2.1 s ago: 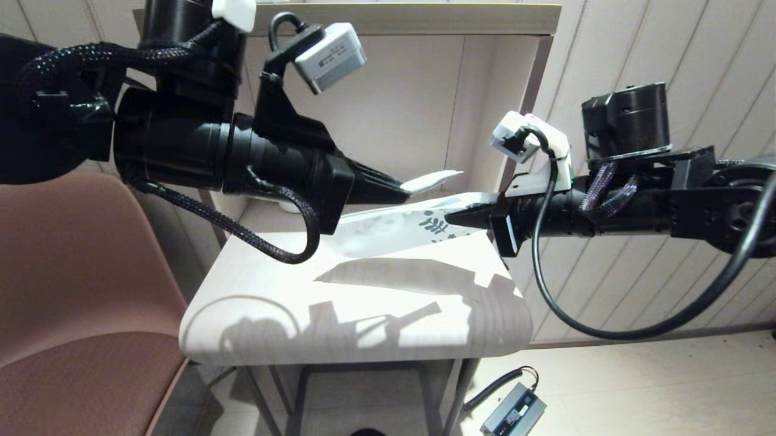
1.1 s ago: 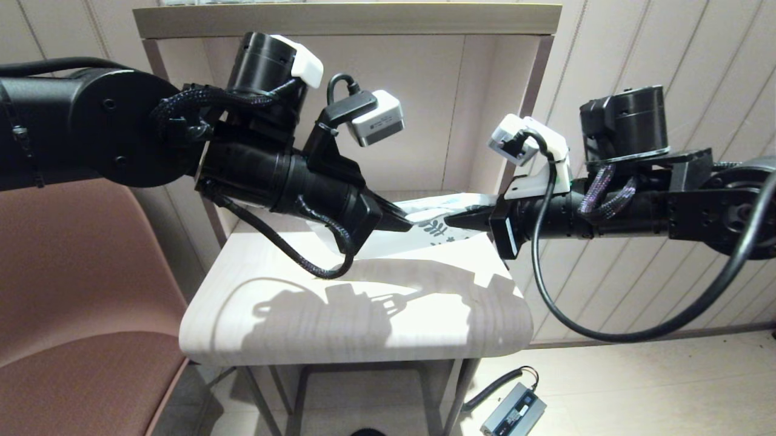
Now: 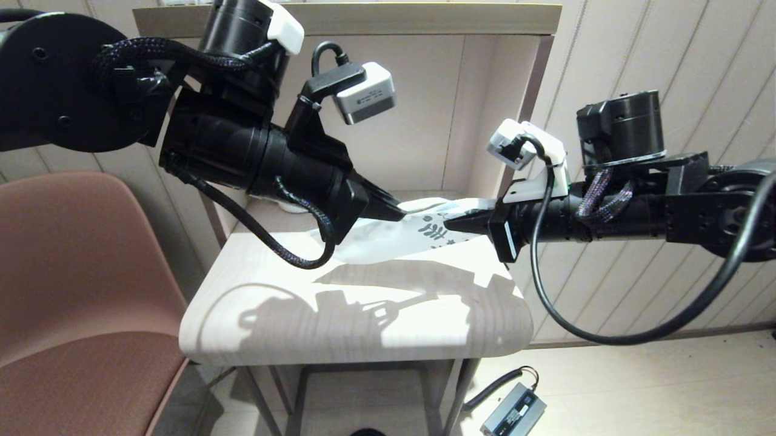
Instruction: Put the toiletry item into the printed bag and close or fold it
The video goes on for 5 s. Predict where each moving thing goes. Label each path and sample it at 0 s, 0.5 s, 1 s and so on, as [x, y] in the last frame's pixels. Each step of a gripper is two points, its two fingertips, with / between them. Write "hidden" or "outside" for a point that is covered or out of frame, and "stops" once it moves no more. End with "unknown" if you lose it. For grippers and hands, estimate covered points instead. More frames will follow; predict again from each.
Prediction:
small white toiletry packet: [418, 206] [418, 210] [421, 212] [422, 214] [424, 216] [421, 217] [415, 218] [410, 219] [406, 222] [395, 223] [394, 218]
robot's left gripper: [399, 206]/[403, 211] [400, 210]/[403, 215] [403, 212]/[406, 218] [410, 226]/[413, 231] [416, 217]/[419, 222] [402, 213]/[405, 218] [397, 216]/[399, 221] [395, 218]/[398, 223] [393, 220]/[396, 225] [378, 222]/[380, 226] [380, 223]/[382, 227]
robot's right gripper: [447, 224]/[448, 223] [445, 226]/[446, 225] [444, 225]/[445, 223] [443, 226]/[444, 225] [442, 230]/[443, 228] [440, 231]/[442, 229] [439, 232]/[440, 230] [439, 234]/[440, 232] [438, 234]/[439, 233] [433, 237]/[434, 236] [430, 242]/[431, 240]

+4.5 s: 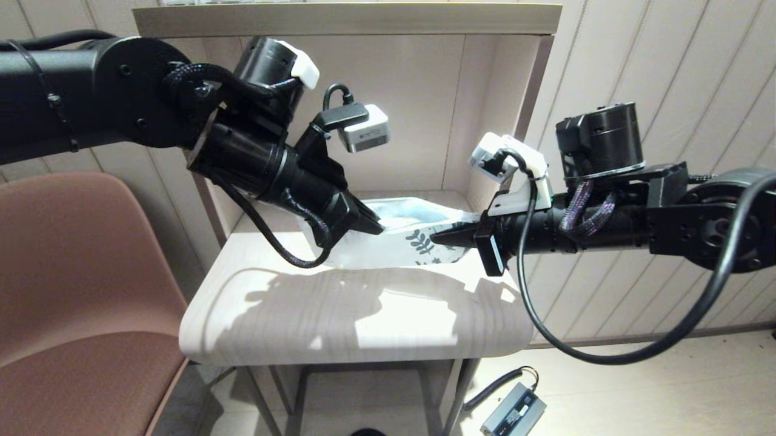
small white toiletry packet: [394, 223] [393, 218] [393, 213] [392, 208] [391, 197] [382, 182] [376, 171] [382, 186] [393, 209] [397, 219] [399, 223]
robot's left gripper: [378, 221]/[380, 226] [380, 222]/[382, 227] [381, 210]/[383, 214] [379, 210]/[382, 215] [376, 195]/[379, 200] [364, 181]/[366, 185] [359, 172]/[362, 176] [351, 179]/[354, 184] [373, 213]/[376, 219] [385, 225]/[387, 230] [385, 221]/[388, 226]
robot's right gripper: [432, 238]/[433, 236] [430, 242]/[431, 240] [418, 257]/[419, 256] [416, 261]/[416, 259] [413, 263]/[414, 260] [419, 244]/[420, 242] [428, 241]/[429, 239] [444, 226]/[445, 224] [441, 228]/[443, 226] [437, 234]/[438, 232] [435, 244]/[436, 242]

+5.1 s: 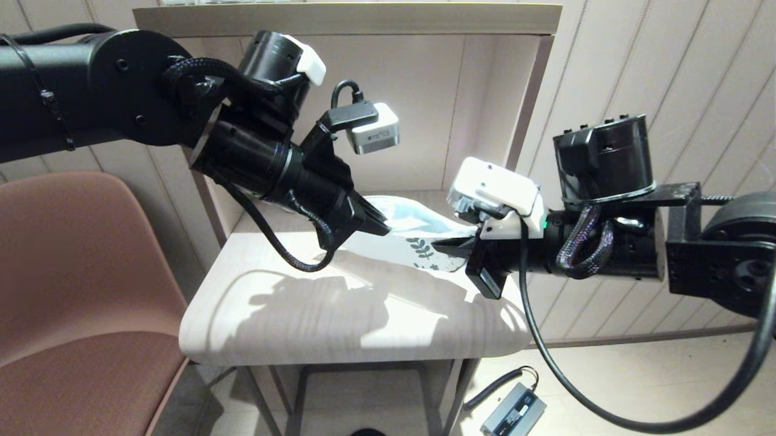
white zip bag with leaf print: [399, 234] [399, 233] [399, 233] [399, 232] [402, 235] [405, 237] [397, 206] [388, 193] [411, 199] [417, 211] [414, 214]
small white toiletry packet: [399, 224] [398, 222] [397, 219] [396, 217] [396, 214] [394, 203] [381, 163] [370, 135] [370, 135] [373, 141] [376, 170]
robot's left gripper: [385, 222]/[388, 227] [385, 224]/[388, 229] [385, 217]/[387, 222] [383, 214]/[385, 219] [382, 212]/[385, 217] [381, 206]/[384, 211] [360, 164]/[363, 168] [349, 138]/[352, 142] [349, 139]/[352, 142] [351, 145]/[353, 149] [351, 174]/[353, 179]
robot's right gripper: [434, 245]/[435, 243] [432, 249]/[433, 246] [431, 250]/[432, 247] [433, 251]/[434, 249] [429, 260]/[429, 257] [428, 267]/[428, 264] [433, 229]/[434, 227] [423, 194]/[425, 193] [460, 217]/[460, 216] [464, 206]/[464, 204] [457, 209]/[458, 207]

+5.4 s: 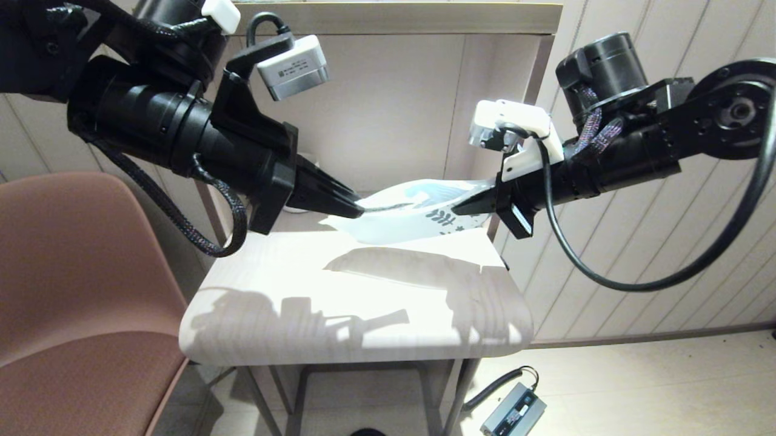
white zip bag with leaf print: [412, 213] [405, 223] [401, 234] [406, 236] [410, 241] [406, 231] [389, 203] [376, 184] [381, 187] [388, 188] [389, 195]
small white toiletry packet: [380, 202] [385, 212] [386, 216] [387, 218] [387, 214] [384, 205] [381, 188] [379, 174] [376, 170] [369, 169] [364, 176]
robot's left gripper: [359, 204]/[361, 209] [370, 213]/[371, 218] [370, 212]/[371, 216] [370, 215]/[371, 220] [369, 212]/[371, 216] [369, 207]/[371, 212] [362, 187]/[364, 191] [359, 178]/[361, 182] [356, 170]/[358, 174] [350, 168]/[352, 173] [348, 176]/[350, 180]
robot's right gripper: [455, 209]/[455, 207] [449, 219]/[449, 216] [448, 235]/[449, 232] [447, 248]/[448, 245] [446, 258]/[446, 255] [445, 254]/[445, 251] [427, 214]/[427, 212] [410, 165]/[412, 164] [412, 203]/[414, 201] [429, 187]/[430, 185] [435, 193]/[436, 191]

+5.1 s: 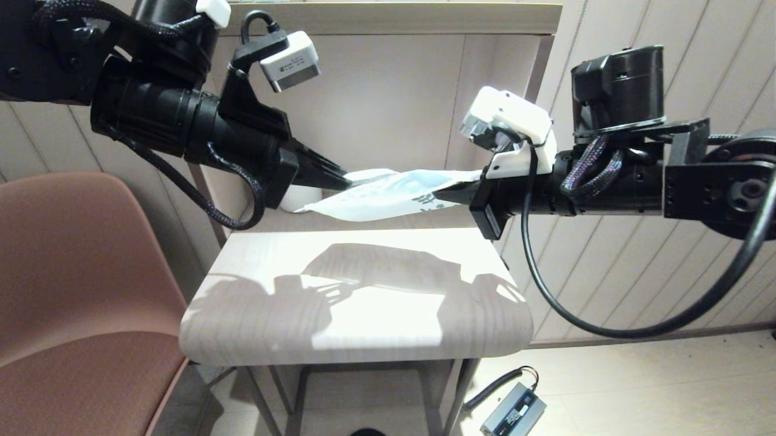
white zip bag with leaf print: [389, 196] [385, 206] [384, 213] [382, 216] [382, 223] [378, 232] [374, 238] [372, 243] [370, 249] [377, 242] [387, 230]
small white toiletry packet: [364, 177] [344, 189] [332, 174] [327, 211] [346, 225] [354, 226] [353, 228] [352, 229] [354, 233] hidden hidden
robot's left gripper: [346, 178]/[348, 182] [327, 188]/[329, 193] [312, 172]/[314, 177] [307, 210]/[308, 216] [332, 221]/[333, 227] [337, 224]/[338, 230] [336, 224]/[338, 230] [334, 225]/[336, 231] [332, 212]/[342, 248] [331, 180]/[352, 231] [278, 136]/[305, 177]
robot's right gripper: [435, 192]/[436, 190] [426, 204]/[428, 202] [424, 210]/[426, 208] [422, 214]/[423, 212] [418, 219]/[419, 217] [416, 229]/[417, 226] [407, 246]/[408, 244] [407, 255]/[408, 252] [407, 265]/[408, 263] [407, 258]/[409, 255] [423, 239]/[424, 237]

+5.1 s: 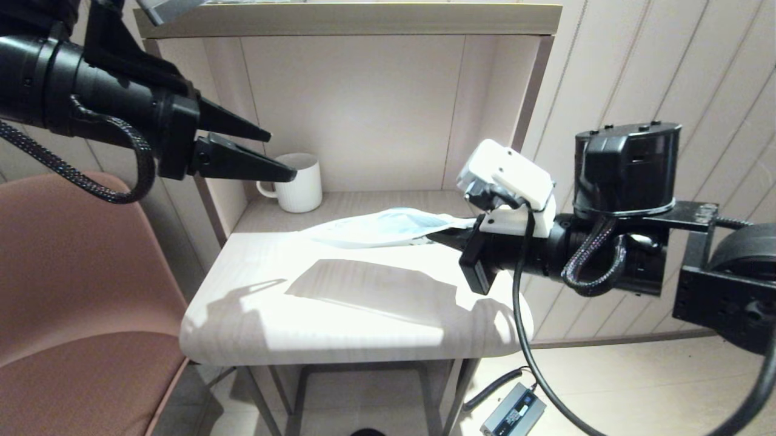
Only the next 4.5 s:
white zip bag with leaf print: [388, 229] [382, 173] [379, 171] [375, 173] [361, 172] [386, 169] [388, 191] [386, 199] [383, 202] [367, 216]
robot's left gripper: [268, 137]/[294, 174] [254, 165]/[271, 195] [253, 171]/[255, 202] [245, 176]/[244, 199] [252, 190]/[252, 191] [255, 182]/[255, 183] [231, 181]/[230, 182] [238, 190]/[236, 193] [247, 190]/[232, 222] [292, 197]/[268, 246]
robot's right gripper: [425, 232]/[427, 230] [428, 178]/[429, 177] [424, 199]/[426, 198] [427, 186]/[429, 185] [418, 182]/[420, 181] [456, 166]/[458, 166] [447, 196]/[448, 196] [447, 205]/[449, 205] [447, 204]/[449, 204] [424, 217]/[426, 217]

